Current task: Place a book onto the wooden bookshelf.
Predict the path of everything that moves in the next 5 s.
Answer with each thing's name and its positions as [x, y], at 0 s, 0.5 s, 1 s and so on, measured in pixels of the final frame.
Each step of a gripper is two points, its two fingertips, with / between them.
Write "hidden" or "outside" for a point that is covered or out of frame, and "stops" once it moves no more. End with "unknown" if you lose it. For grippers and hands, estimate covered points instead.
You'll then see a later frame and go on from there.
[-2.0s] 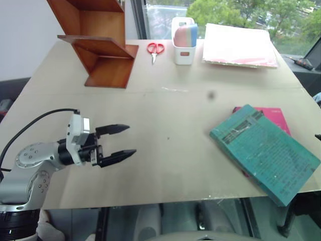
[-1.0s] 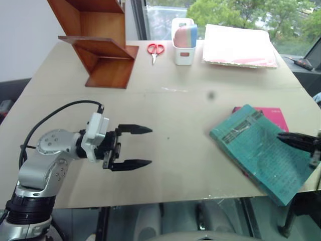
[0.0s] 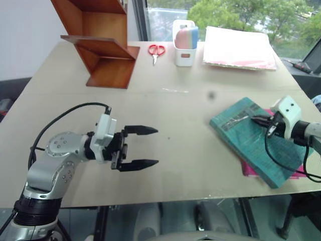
teal book: [261, 141] [263, 142] [260, 141] [259, 141] [261, 142] [260, 141] [259, 141] [255, 137] stops
left gripper: [158, 131]/[159, 161] [174, 130]/[177, 157] [176, 132]/[179, 158] [171, 135]/[174, 160] [170, 134]/[173, 159] [173, 131]/[175, 157] [176, 131]/[176, 160] [176, 131]/[176, 159] [181, 129]/[184, 154] [192, 126]/[198, 128] [208, 136]/[215, 132]
right gripper: [250, 118]/[252, 116] [262, 133]/[264, 130] [265, 142]/[267, 139] [257, 136]/[258, 134] [279, 150]/[280, 147] [302, 165]/[304, 162] [294, 167]/[296, 164] [287, 167]/[289, 165] [290, 155]/[302, 142] [252, 157]/[268, 140] [249, 156]/[266, 140]

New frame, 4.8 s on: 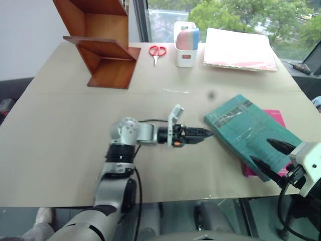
teal book: [253, 136] [253, 136] [253, 135] [256, 135] [258, 136] [244, 134] [223, 132] [215, 133] [216, 133] stops
pink book: [267, 143] [267, 143] [266, 142] [269, 143] [270, 144] [256, 142] [239, 139] [233, 138] stops
left gripper: [208, 135]/[213, 133] [208, 137]/[218, 130] [211, 133]/[221, 126] [202, 115]/[211, 123] [187, 118]/[187, 144] [185, 121]/[184, 151] [174, 127]/[174, 155] [164, 138]/[168, 161] [169, 138]/[174, 153] [180, 143]/[186, 144] [195, 144]/[202, 135]
right gripper: [250, 156]/[266, 139] [249, 158]/[266, 142] [270, 151]/[291, 137] outside [300, 133]/[302, 131] [283, 135]/[285, 133] [259, 129]/[261, 127] [260, 112]/[262, 111] [250, 153]/[261, 134] [238, 170]/[253, 143] [232, 168]/[249, 142]

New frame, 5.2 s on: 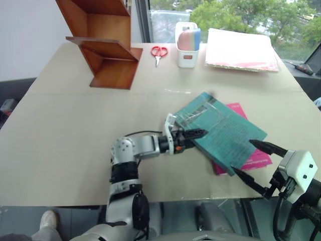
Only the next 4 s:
teal book: [218, 133] [204, 120] [171, 86] [142, 59] [113, 31] [103, 25] [102, 27] stops
left gripper: [201, 142]/[208, 132] [188, 129]/[193, 122] [164, 97]/[167, 91] [145, 64]/[147, 56] [127, 31]/[127, 21] [120, 24]/[120, 13] [122, 36]/[125, 31] [128, 54]/[135, 61] [134, 72]/[146, 91]
right gripper: [231, 167]/[249, 141] [231, 158]/[249, 133] [227, 142]/[246, 118] [217, 120]/[239, 96] [208, 99]/[231, 74] [199, 85]/[223, 58] [196, 83]/[220, 56] [196, 85]/[218, 58] [196, 86]/[216, 59]

